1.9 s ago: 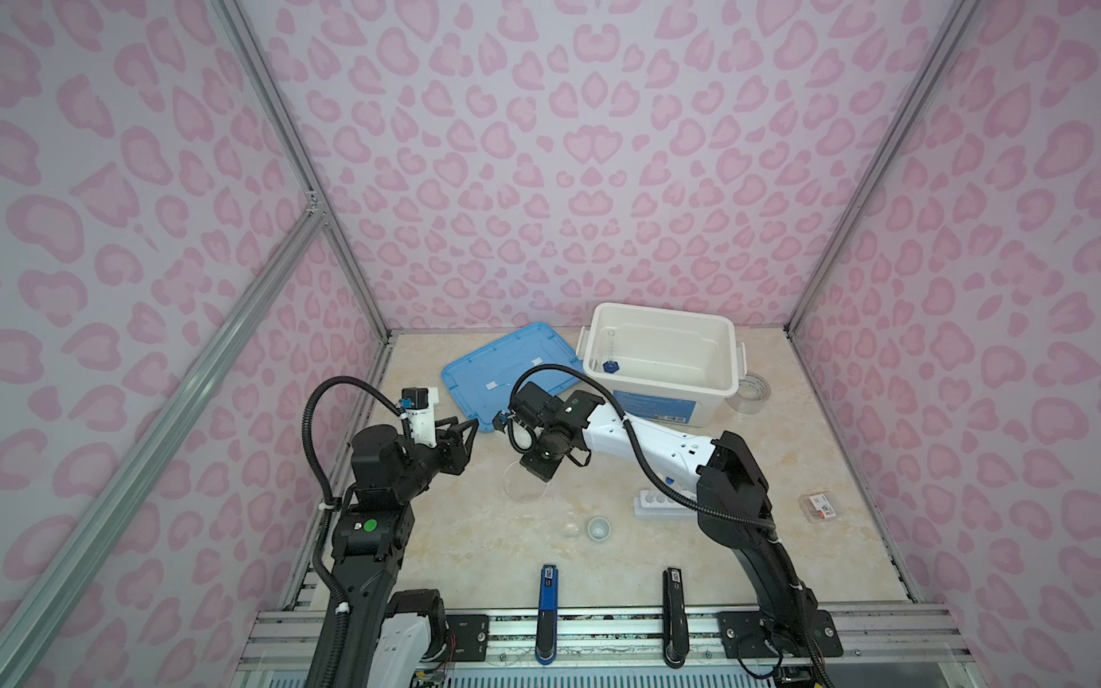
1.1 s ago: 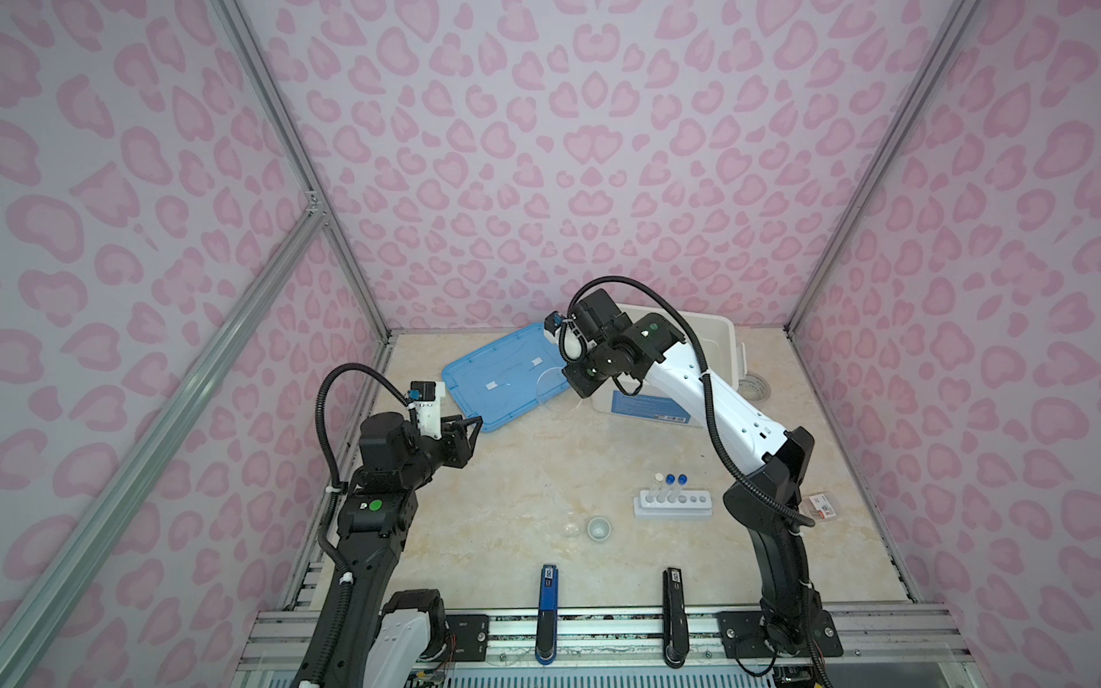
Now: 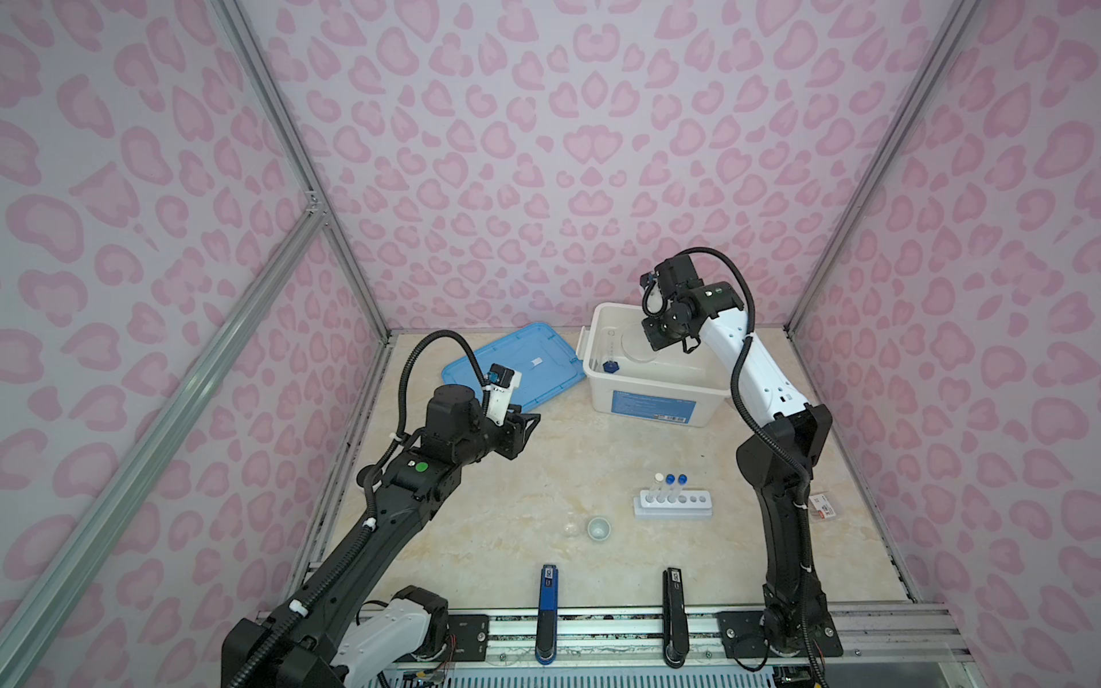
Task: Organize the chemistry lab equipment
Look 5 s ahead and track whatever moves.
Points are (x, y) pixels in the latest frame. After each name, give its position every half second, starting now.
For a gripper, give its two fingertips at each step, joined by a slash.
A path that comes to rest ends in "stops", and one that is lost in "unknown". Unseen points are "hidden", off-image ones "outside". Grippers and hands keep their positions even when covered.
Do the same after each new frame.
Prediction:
large clear glass dish: (638, 346) (636, 354) (631, 363) (627, 369) stops
robot's left gripper: (522, 409)/(539, 418) (550, 409)/(566, 420) (559, 400)/(574, 411) (560, 399)/(575, 411) (560, 399)/(575, 411) (560, 399)/(575, 411) (560, 399)/(575, 411) (560, 400)/(575, 412) (558, 402)/(574, 414) (558, 401)/(574, 414) (561, 392)/(577, 406)
robot's right gripper: (657, 335)/(658, 334) (653, 347)/(654, 347) (646, 356)/(647, 355) (637, 361)/(639, 361) (633, 364)/(634, 363) (631, 366)/(633, 366) (630, 370)/(632, 369) (629, 371)/(632, 370) (630, 361)/(636, 359) (640, 334)/(647, 332) (643, 350)/(652, 344)

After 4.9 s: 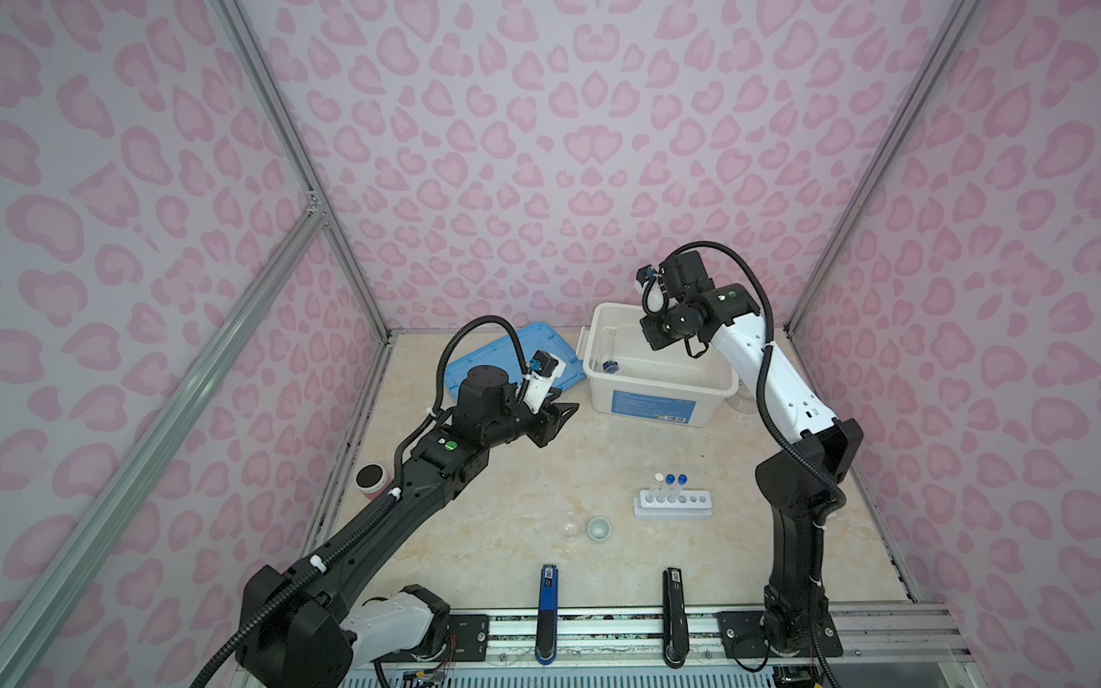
small clear glass dish: (571, 526) (571, 526) (571, 526) (571, 526) (571, 526) (571, 526) (571, 526) (571, 526) (571, 525) (575, 498) (583, 445)
robot's left gripper: (562, 393)/(577, 406) (533, 398)/(549, 409) (500, 408)/(517, 416) stops
robot's right gripper: (647, 333)/(655, 330) (604, 412)/(614, 401) (584, 490)/(593, 472) (574, 514)/(584, 495) (570, 517)/(579, 501) (572, 521)/(579, 509) (574, 516)/(579, 507) (573, 509)/(575, 506) (575, 510)/(576, 509) (578, 493)/(578, 492) (585, 435)/(586, 435)

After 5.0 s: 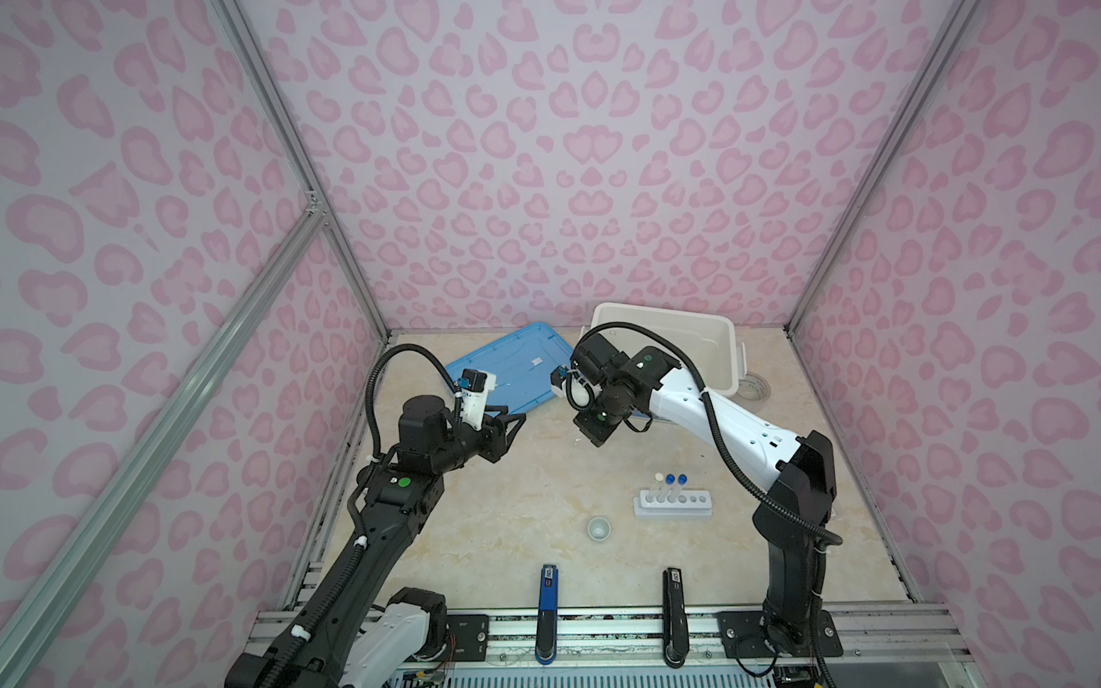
small clear glass dish: (583, 440) (612, 380) (652, 354) (654, 358) (654, 363) (652, 368) stops
robot's right gripper: (586, 430)/(587, 430) (613, 366)/(614, 366) (659, 340)/(660, 340) (664, 346)/(665, 346) (663, 355)/(664, 355) (659, 363)/(660, 362) (654, 363)/(655, 363) (651, 363)/(652, 362) (649, 357)/(654, 355) (654, 338)/(659, 336) (648, 333)/(655, 330)

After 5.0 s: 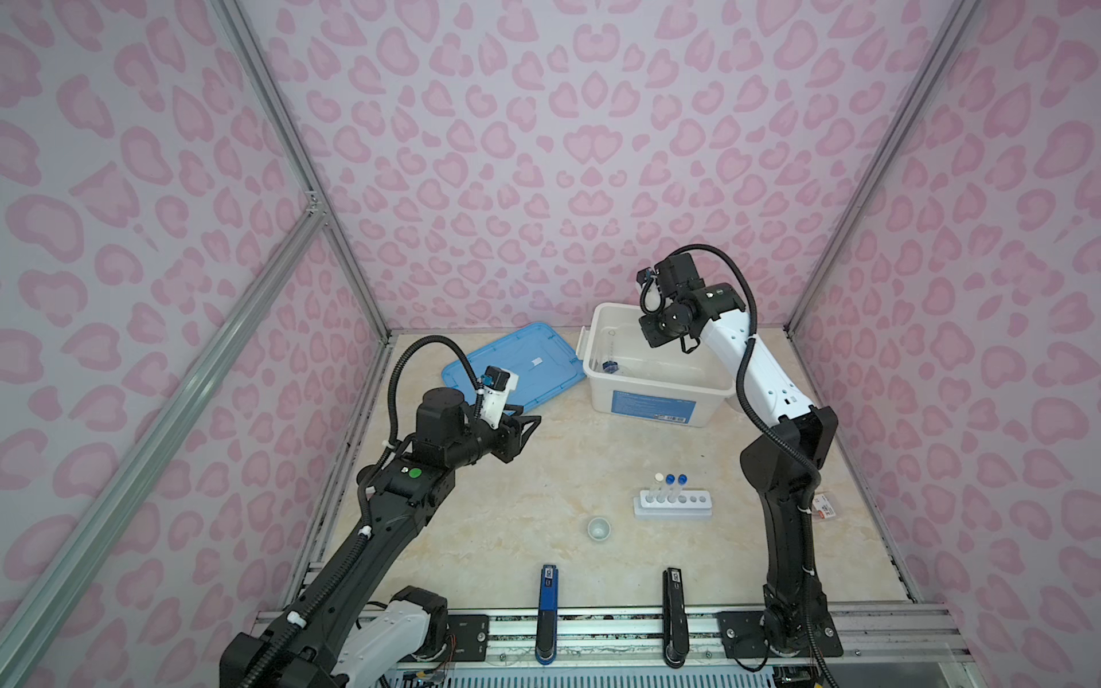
small grey-white bowl: (597, 528) (597, 528) (597, 528) (597, 528) (597, 528) (597, 528) (597, 528) (597, 528) (597, 519) (598, 502) (598, 485)
robot's right gripper: (649, 332)/(656, 329) (632, 384)/(643, 375) (608, 440)/(621, 424) (599, 482)/(611, 466) (601, 510)/(612, 494) (600, 525)/(609, 510) (599, 523)/(606, 513) (601, 529)/(606, 521) (603, 528)/(606, 523) (603, 525)/(605, 523) (600, 494)/(601, 492)

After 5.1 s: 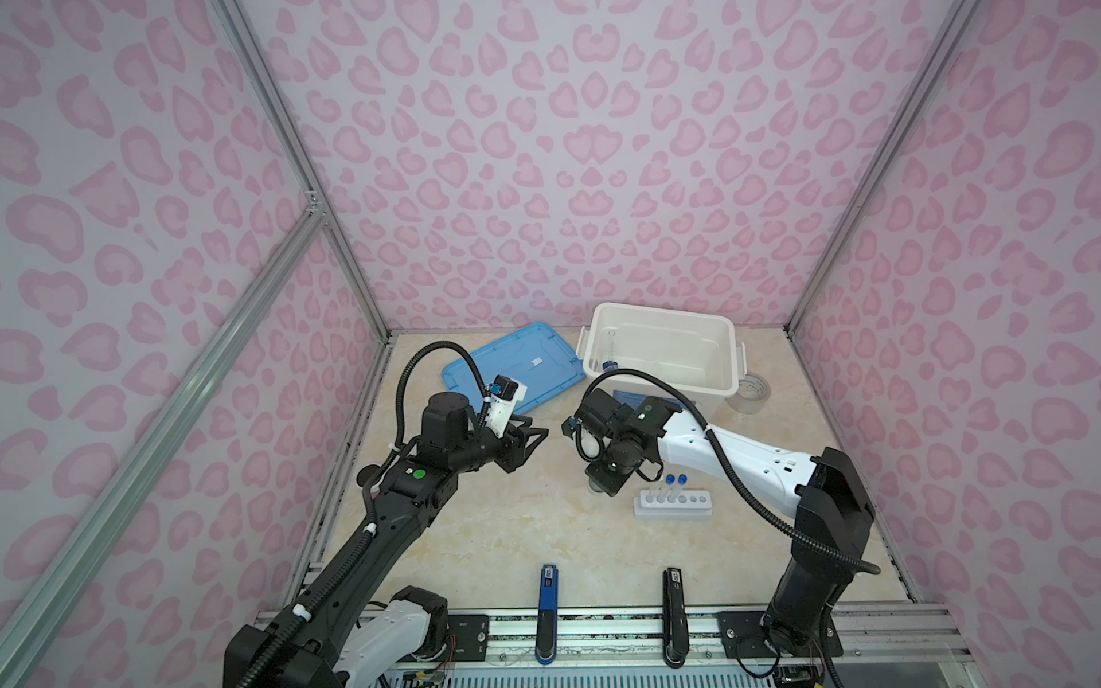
small grey-white bowl: (599, 482) (635, 412) (667, 368) (679, 357) (678, 362) (675, 374) (673, 379) hidden hidden hidden hidden
robot's right gripper: (601, 479)/(603, 477) (642, 398)/(644, 396) (675, 363)/(677, 362) (683, 356)/(685, 355) (683, 366)/(685, 365) (679, 378)/(681, 378) (676, 383)/(678, 383) stops

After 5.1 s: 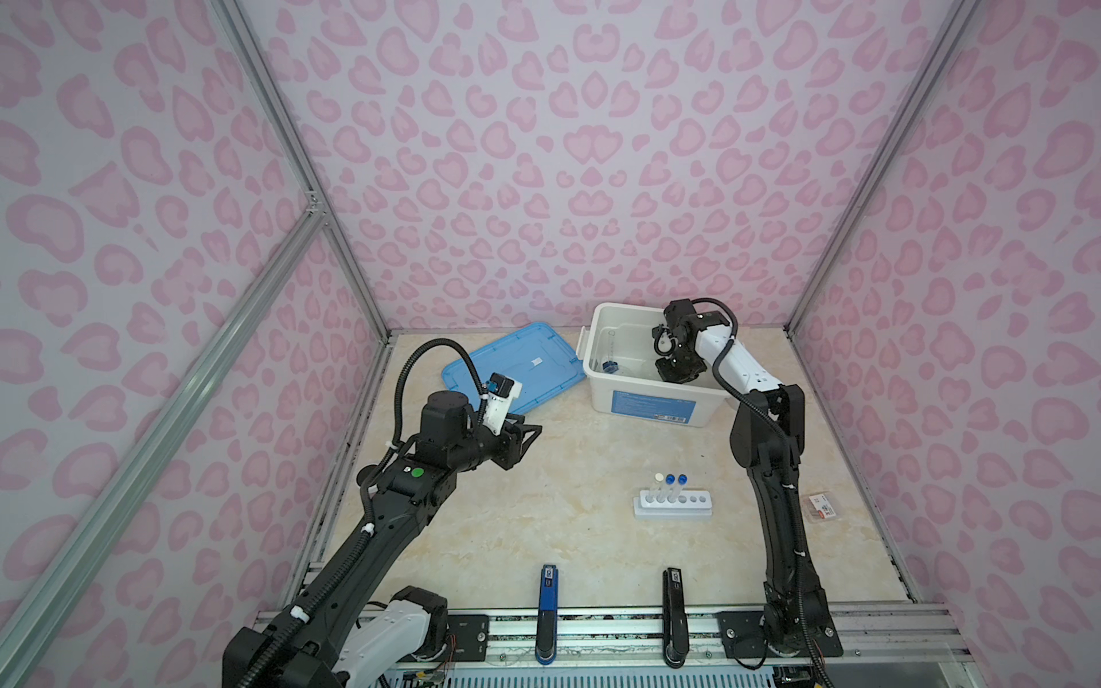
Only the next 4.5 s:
robot's left gripper: (524, 419)/(540, 429) (523, 418)/(539, 428) (512, 413)/(531, 421) (473, 398)/(493, 394) (443, 399)/(458, 390) (437, 405)/(448, 396) (446, 411)/(457, 402) (455, 408)/(465, 401) (459, 405)/(461, 404) (448, 403)/(449, 402)
robot's right gripper: (668, 385)/(676, 382) (671, 373)/(681, 369) (678, 352)/(689, 348) (678, 355)/(692, 350) (672, 362)/(686, 358) (655, 365)/(667, 360) (626, 368)/(637, 362) (607, 374)/(616, 369) stops

